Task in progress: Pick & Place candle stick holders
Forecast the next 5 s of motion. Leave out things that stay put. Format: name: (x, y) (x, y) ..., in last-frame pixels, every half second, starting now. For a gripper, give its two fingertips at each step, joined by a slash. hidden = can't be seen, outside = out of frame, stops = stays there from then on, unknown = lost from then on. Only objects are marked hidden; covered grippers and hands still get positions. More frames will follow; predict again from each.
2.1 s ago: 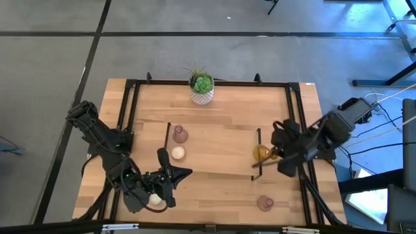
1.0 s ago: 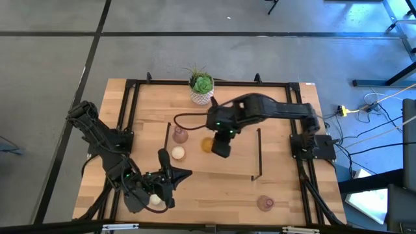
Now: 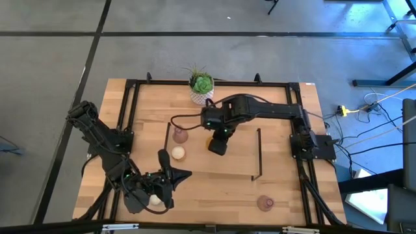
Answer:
amber glass candlestick holder: (213, 143) (213, 145) (213, 146) (213, 146) (213, 146) (213, 145) (210, 145) (204, 145) stops
robot's right gripper: (217, 140)/(218, 139) (217, 142)/(218, 137) (209, 138)/(210, 130) (228, 151)/(228, 145) (232, 137)/(232, 137) (223, 142)/(223, 142) (217, 142)/(217, 142) (212, 141)/(212, 141) (216, 158)/(216, 158) (207, 167)/(207, 167) (203, 161)/(203, 161)

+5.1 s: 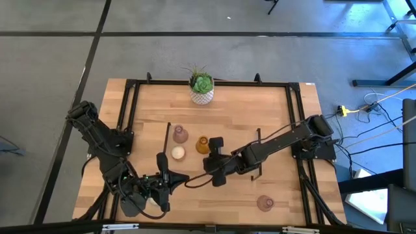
amber glass candlestick holder: (203, 145) (203, 142) (202, 137) stops
robot's left gripper: (189, 177)/(189, 177) (189, 177)/(189, 177) (189, 177)/(189, 177) (189, 177)/(189, 177) (190, 182)/(190, 182) (167, 197)/(167, 197) (137, 183)/(137, 183) (137, 174)/(139, 176) (138, 179)/(145, 186) (142, 177)/(150, 187) (139, 179)/(146, 189)
robot's right gripper: (204, 158)/(204, 158) (203, 150)/(203, 150) (202, 145)/(202, 145) (202, 143)/(202, 143) (210, 179)/(210, 179) (223, 181)/(223, 181) stops

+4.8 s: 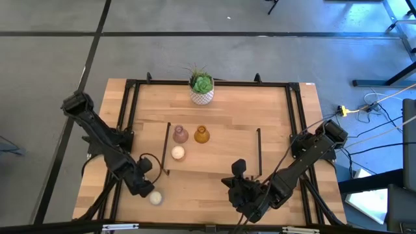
white candle in bluish glass holder: hidden hidden hidden hidden hidden hidden (183, 160) (197, 158) (201, 154) stops
robot's left gripper: (139, 179)/(147, 189) (142, 178)/(149, 188) (142, 180)/(149, 191) (142, 180)/(149, 191) (141, 182)/(147, 192) (149, 183)/(154, 195) (178, 164)/(179, 178) (198, 152)/(198, 167) (201, 149)/(200, 163) (203, 149)/(201, 163) (199, 150)/(198, 164)

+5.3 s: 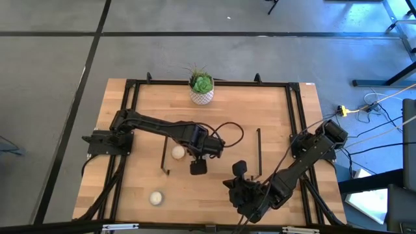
robot's left gripper: (199, 148)/(200, 162) (202, 151)/(203, 165) (202, 155)/(199, 170) (199, 155)/(196, 170) (200, 153)/(203, 167) (196, 149)/(206, 159) (192, 153)/(202, 164) stops

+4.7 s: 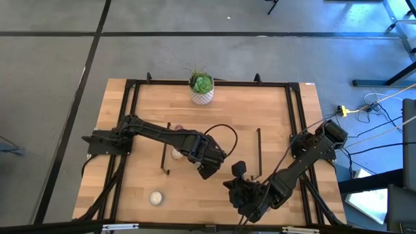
robot's left gripper: (195, 152)/(203, 165) (193, 154)/(201, 167) (192, 151)/(199, 165) (199, 169)/(199, 181) (199, 173)/(199, 173) (194, 176)/(194, 176) (186, 161)/(186, 161) (198, 180)/(198, 180) (203, 170)/(203, 170) (202, 166)/(202, 166) (201, 164)/(201, 164)

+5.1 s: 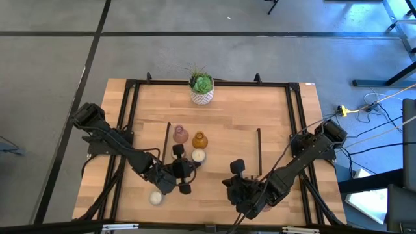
white candle in pale glass holder: (156, 198) hidden hidden (156, 198) (156, 198) (156, 198) (156, 198) (155, 197) (154, 196) (168, 192) (186, 196)
robot's left gripper: (201, 164)/(201, 164) (202, 174)/(202, 174) (166, 216)/(166, 217) (141, 196)/(141, 196) (142, 189)/(144, 192) (149, 192)/(153, 200) (150, 190)/(153, 198) (150, 193)/(151, 194) (149, 193)/(149, 193) (166, 183)/(166, 183) (184, 189)/(184, 189)
robot's right gripper: (223, 181)/(223, 181) (223, 181)/(223, 181) (221, 184)/(221, 184) (220, 183)/(220, 183) (220, 183)/(220, 183) (220, 183)/(220, 183) (220, 183)/(220, 183) (220, 184)/(220, 184) (218, 183)/(218, 183) (212, 178)/(212, 177) (218, 184)/(218, 182)

